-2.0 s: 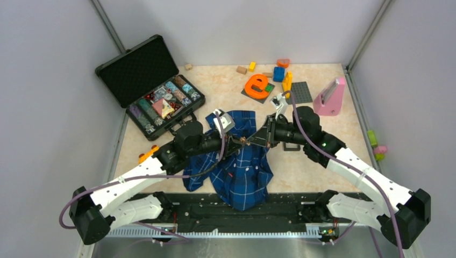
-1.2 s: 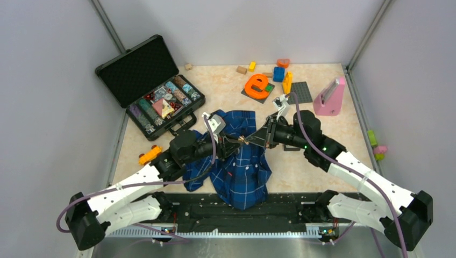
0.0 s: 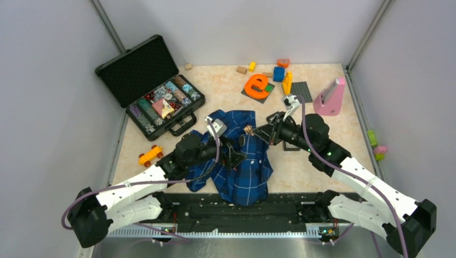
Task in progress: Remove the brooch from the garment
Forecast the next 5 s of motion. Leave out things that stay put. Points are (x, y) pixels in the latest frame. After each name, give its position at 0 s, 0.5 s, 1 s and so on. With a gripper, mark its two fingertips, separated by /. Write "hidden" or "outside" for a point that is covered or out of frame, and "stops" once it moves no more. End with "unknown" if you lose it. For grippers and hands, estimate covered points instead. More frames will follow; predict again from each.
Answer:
small gold brooch: (249, 130) (253, 119) (267, 122) (279, 129) (272, 135) (253, 143) (243, 145) (242, 147) (243, 149) stops
blue plaid shirt: (233, 157) (237, 158) (237, 158) (236, 156) (218, 135) (212, 127) stops
robot's left gripper: (236, 143)/(247, 156) (238, 148)/(247, 156) (220, 140)/(237, 150) (229, 136)/(229, 136) (182, 84)/(196, 81) (210, 103)/(223, 106) (235, 136)/(237, 142) (237, 144)/(239, 150) (241, 147)/(242, 151) (241, 147)/(242, 149) (243, 147)/(243, 148)
robot's right gripper: (254, 129)/(254, 129) (256, 121)/(256, 121) (272, 122)/(272, 122) (284, 131)/(284, 131) (281, 134)/(281, 134) (257, 141)/(257, 141) (246, 141)/(246, 141) (245, 145)/(245, 145) stops

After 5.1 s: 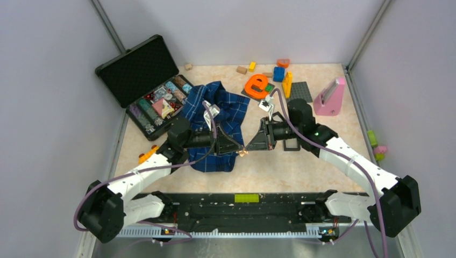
small gold brooch: (243, 152) (237, 139) (225, 123) (221, 118) (220, 120) (219, 119) (219, 119) (218, 120) (217, 123) (218, 125) (214, 122)
robot's left gripper: (243, 147)/(243, 147) (236, 136)/(236, 136) (220, 118)/(220, 118) (218, 116)/(218, 116) (216, 118)/(216, 118) (216, 118)/(216, 118) (216, 118)/(216, 118) (215, 119)/(215, 119) (214, 121)/(214, 121) (214, 122)/(214, 122) (210, 120)/(210, 120)
robot's right gripper: (246, 148)/(246, 148) (249, 146)/(253, 140) (240, 145)/(243, 137) (224, 132)/(227, 128) (221, 126)/(224, 123) (221, 122)/(223, 120) (219, 120)/(220, 119) (219, 120)/(220, 119) (219, 121)/(219, 121) (221, 124)/(221, 124) (222, 124)/(223, 123)

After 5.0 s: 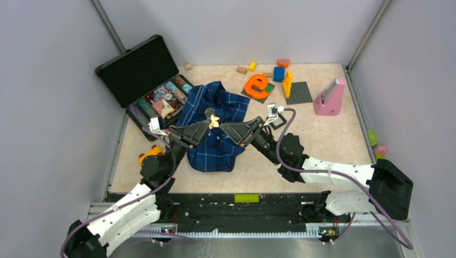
small gold brooch: (214, 122) (212, 120) (222, 120) (228, 127) (224, 129) (221, 131) (222, 133) (222, 133) (222, 133) (224, 134) (227, 135)
black square display box: hidden hidden hidden (291, 143) (291, 143) (291, 143) (291, 143) (291, 143) (291, 143) (289, 141) (283, 137)
robot's left gripper: (209, 120)/(209, 120) (208, 119)/(208, 119) (218, 118)/(218, 118) (225, 124)/(225, 124) (219, 125)/(219, 125) (216, 129)/(216, 129) (219, 130)/(219, 130) stops
robot's right gripper: (222, 124)/(223, 124) (224, 130)/(226, 128) (224, 127)/(225, 126) (250, 121)/(256, 122) (280, 129)/(299, 133) (280, 139)/(299, 141) (282, 136)/(300, 139) (283, 138)/(301, 140) (283, 140)/(301, 143) (283, 143)/(299, 144) (282, 142)/(296, 143)

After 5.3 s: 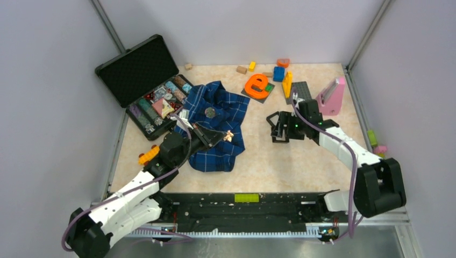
small gold brooch: (229, 136) (240, 137) (247, 135) (249, 136) (249, 137) (248, 137) (248, 136) (250, 136) (254, 137) hidden hidden
black square display box: (280, 135) (268, 138) (263, 141) (262, 141) (261, 142) (259, 143) (259, 143) (259, 143) (259, 143) (260, 144) (262, 146)
robot's left gripper: (226, 133)/(226, 133) (239, 133)/(239, 133) (246, 131)/(246, 131) (249, 134)/(249, 134) (248, 134)/(248, 134) (246, 134)/(246, 134) (244, 130)/(244, 130) (250, 137)/(250, 137) (255, 137)/(255, 137) (257, 138)/(257, 138) (261, 144)/(261, 144)
robot's right gripper: (273, 134)/(285, 136) (261, 139)/(270, 139) (257, 141)/(266, 141) (256, 141)/(264, 141) (256, 142)/(265, 142) (256, 139)/(265, 140) (256, 140)/(265, 142) (256, 139)/(264, 142) (256, 140)/(264, 143) (258, 140)/(266, 144) (260, 142)/(269, 147)

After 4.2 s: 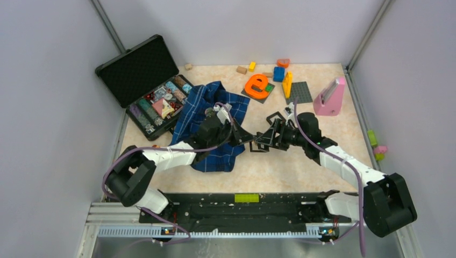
small gold brooch: (256, 138) hidden hidden hidden hidden hidden (260, 142) (236, 123) hidden hidden hidden
black square display box: (259, 143) (261, 145) (264, 147) (266, 149) (267, 149) (269, 149) (271, 150) (271, 152) (270, 150) stops
robot's left gripper: (256, 138)/(256, 138) (258, 140)/(258, 140) (264, 142)/(264, 142) (266, 144)/(266, 144) (266, 145)/(266, 145) (269, 144)/(269, 144) (261, 138)/(261, 138) (234, 120)/(234, 120) (226, 151)/(226, 151) (224, 145)/(230, 165) (221, 137)/(235, 144)
robot's right gripper: (257, 141)/(265, 144) (259, 138)/(267, 142) (262, 143)/(270, 147) (264, 144)/(272, 149) (265, 144)/(274, 149) (266, 144)/(274, 149) (269, 146)/(278, 150) (269, 149)/(278, 153) (268, 146)/(277, 150) stops

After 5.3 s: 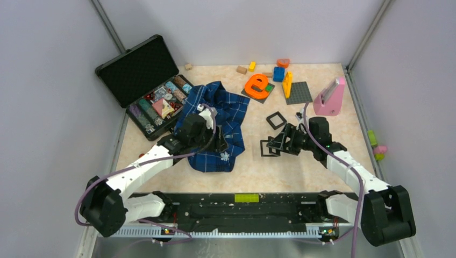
small gold brooch: (225, 157) (225, 157) (225, 157) (224, 157) (225, 157) (247, 154) (263, 149) (267, 149) (270, 149) stops
robot's left gripper: (219, 145)/(228, 147) (222, 152)/(229, 153) (222, 150)/(228, 151) (223, 156)/(225, 157) (226, 157)/(226, 157) (248, 149)/(248, 149) (262, 148)/(262, 148) (263, 149)/(263, 149) (270, 149)/(270, 149) stops

